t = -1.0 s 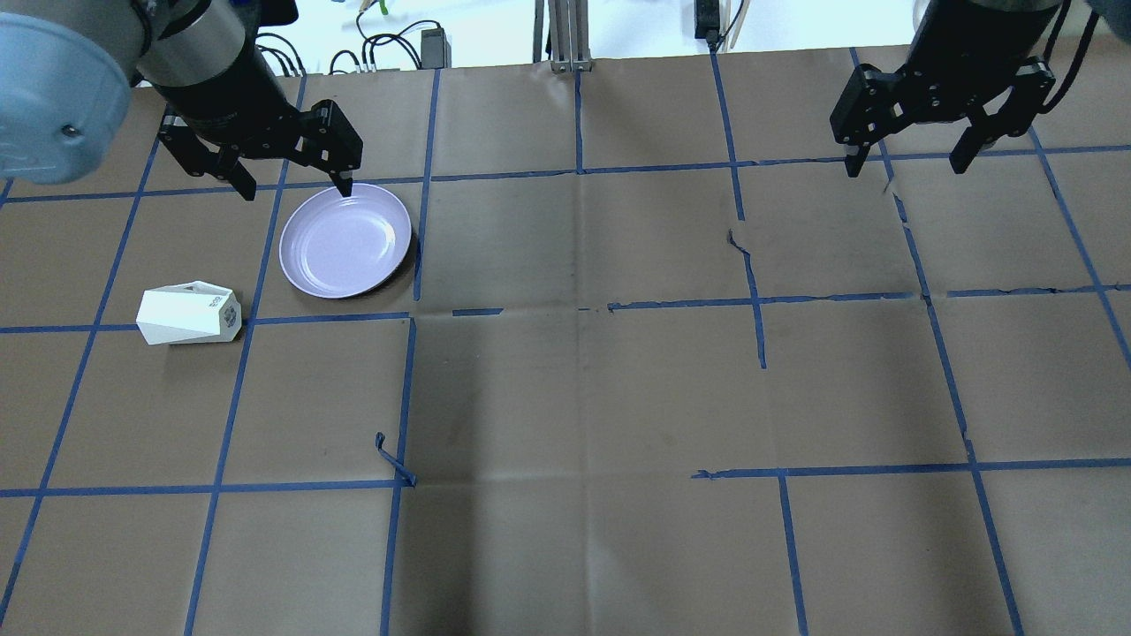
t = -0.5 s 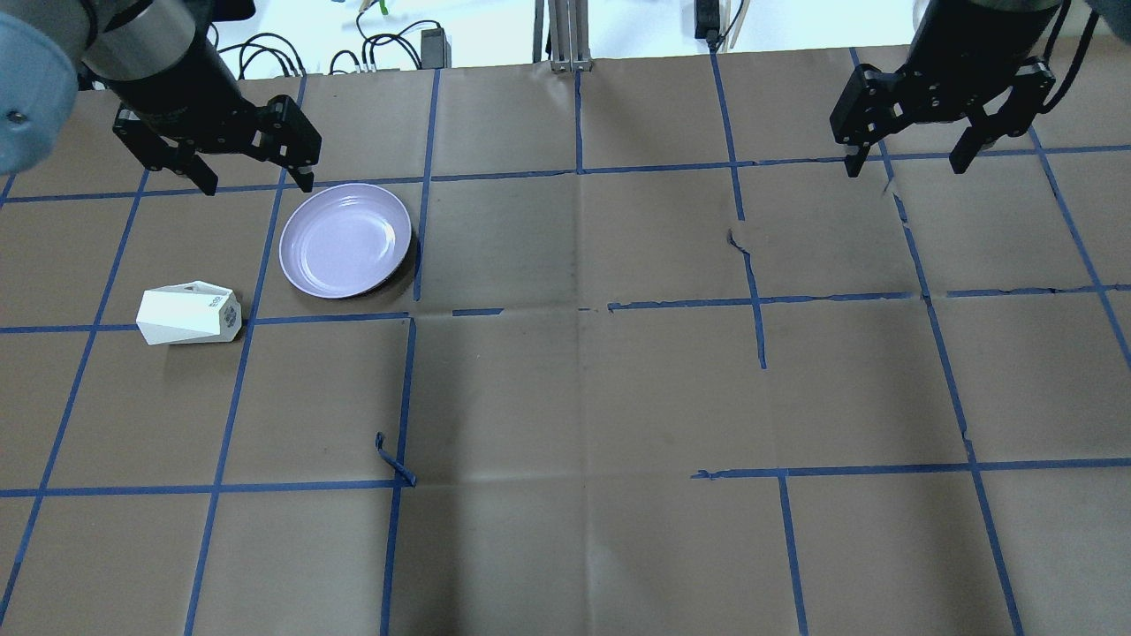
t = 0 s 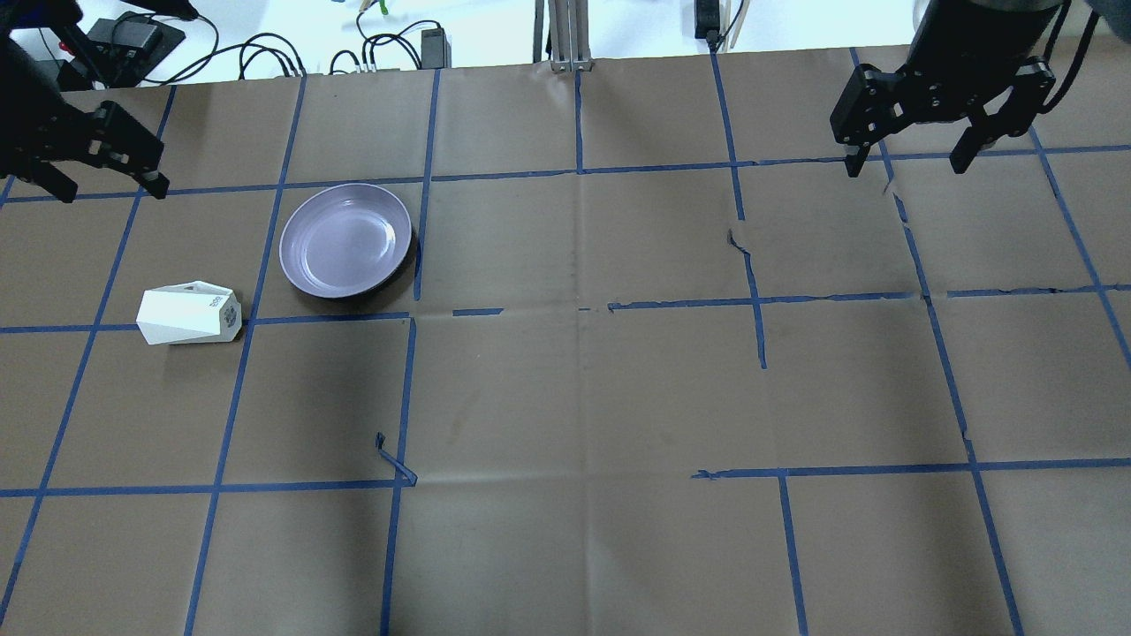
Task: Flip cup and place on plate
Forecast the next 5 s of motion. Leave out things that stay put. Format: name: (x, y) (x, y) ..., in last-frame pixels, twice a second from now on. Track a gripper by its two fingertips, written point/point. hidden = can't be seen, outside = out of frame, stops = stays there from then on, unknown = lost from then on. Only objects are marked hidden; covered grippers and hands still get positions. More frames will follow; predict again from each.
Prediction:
white faceted cup: (189, 314) (189, 314) (189, 314) (189, 314) (189, 314) (190, 314) (192, 311) (186, 270) (235, 216) (294, 210) (311, 220)
robot's left gripper: (63, 199)/(146, 195) outside/(40, 230) outside/(34, 260) (53, 283)/(79, 267) (107, 305)/(120, 288) (155, 324)/(161, 310) (173, 315)/(174, 309) (177, 266)/(178, 264) (235, 216)/(238, 215) (305, 211)/(309, 212) (340, 231)/(343, 233)

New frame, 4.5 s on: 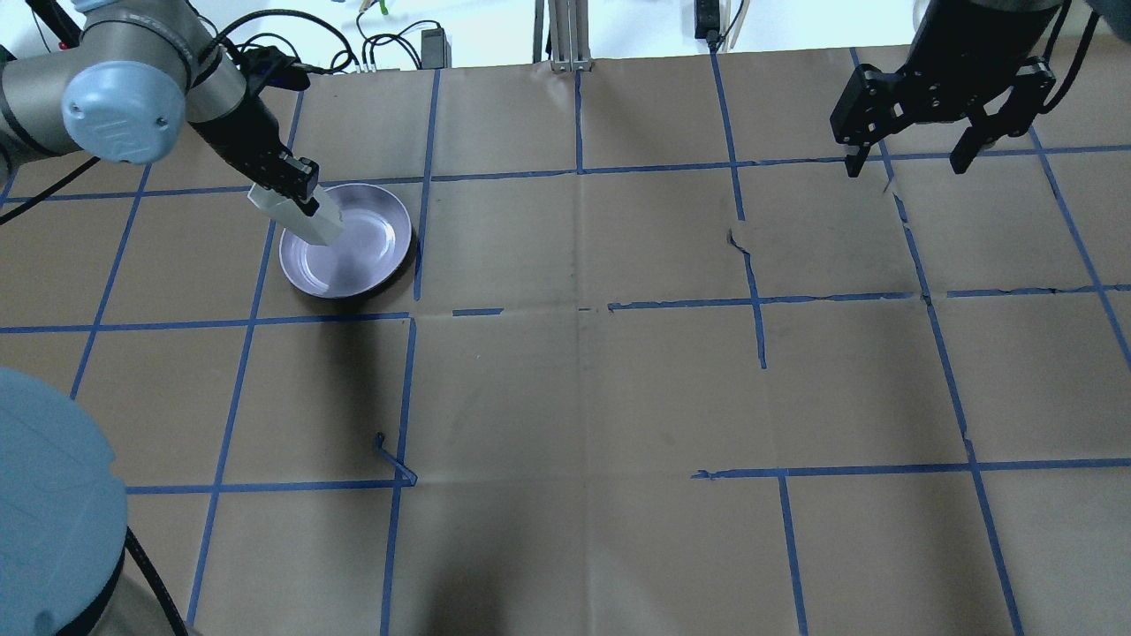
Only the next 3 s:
white faceted cup: (297, 210) (312, 220) (327, 231) stops
robot's left gripper: (307, 212)/(311, 213) (340, 232)/(344, 234) (342, 239)/(357, 248) (312, 205)/(362, 230) (299, 183)/(370, 193) (298, 198)/(383, 200) (285, 231)/(375, 226)

